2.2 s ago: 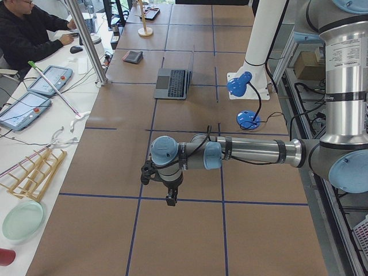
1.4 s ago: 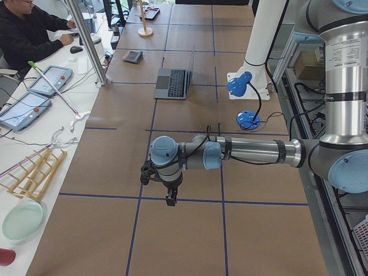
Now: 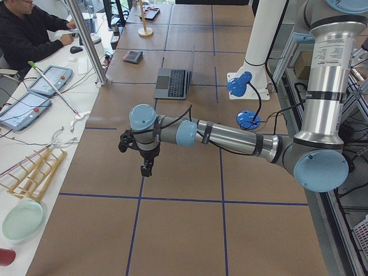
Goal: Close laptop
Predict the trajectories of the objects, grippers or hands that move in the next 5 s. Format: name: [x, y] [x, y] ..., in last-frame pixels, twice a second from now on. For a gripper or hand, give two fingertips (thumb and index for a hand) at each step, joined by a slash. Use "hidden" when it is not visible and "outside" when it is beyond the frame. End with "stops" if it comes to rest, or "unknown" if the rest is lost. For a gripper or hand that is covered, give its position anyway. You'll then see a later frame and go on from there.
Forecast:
hand on the left: [74, 28]/[77, 26] [64, 31]/[64, 30] [53, 34]/[51, 33] [43, 38]/[39, 37] [42, 40]/[38, 43] stops
robot's left gripper: [150, 173]/[157, 155] [159, 142]/[163, 126] [173, 123]/[175, 107] [185, 112]/[186, 97] [189, 108]/[190, 94] [194, 104]/[196, 91] [201, 94]/[201, 91] [206, 88]/[206, 88] [210, 83]/[210, 83] [209, 83]/[209, 83] [204, 79]/[204, 78]
robot's right gripper: [185, 2]/outside [183, 2]/outside [188, 3]/[189, 2] [192, 9]/[193, 9] [193, 24]/[194, 24] [201, 34]/[200, 35] [206, 44]/[206, 44] [210, 52]/[210, 52] [208, 59]/[208, 59] [205, 61]/[205, 61] [203, 62]/[203, 62]

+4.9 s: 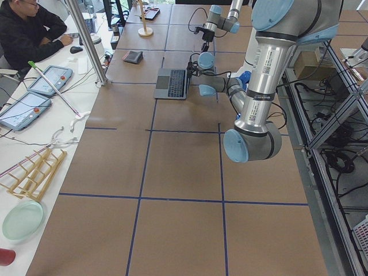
robot's left gripper: [205, 79]/[205, 79] [198, 76]/[198, 76] [193, 74]/[193, 74] [188, 75]/[188, 75] [184, 76]/[184, 75] [183, 76]/[183, 76] [178, 79]/[178, 79] [173, 82]/[173, 81] [170, 84]/[170, 84] [166, 87]/[166, 87] [164, 89]/[164, 89]
robot's right gripper: [203, 61]/[203, 61] [202, 61]/[202, 61] [198, 61]/[198, 61] [192, 61]/[192, 61] [186, 61]/[186, 61] [179, 61]/[179, 61] [177, 61]/[177, 61] [174, 65]/[174, 65] [170, 67]/[170, 67] [168, 67]/[168, 67] [166, 69]/[166, 69]

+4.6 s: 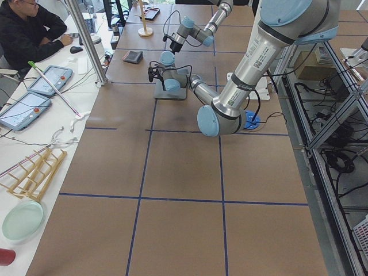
robot's left gripper: [165, 88]/[165, 88] [163, 89]/[163, 89] [162, 94]/[162, 94] [163, 94]/[163, 94] [160, 92]/[160, 90] [149, 100]/[148, 88] [144, 110]/[145, 96] [147, 140]/[151, 125] [163, 180]/[167, 162] [167, 200]/[169, 179] [168, 203]/[170, 182]
robot's right gripper: [168, 68]/[168, 68] [165, 68]/[165, 68] [164, 67]/[164, 67] [163, 65]/[163, 65] [161, 61]/[161, 60] [161, 44]/[164, 41] [171, 29]/[171, 22] [181, 13]/[179, 9] [183, 11]/[183, 7] [186, 8]/[186, 4] [188, 6]/[189, 2]

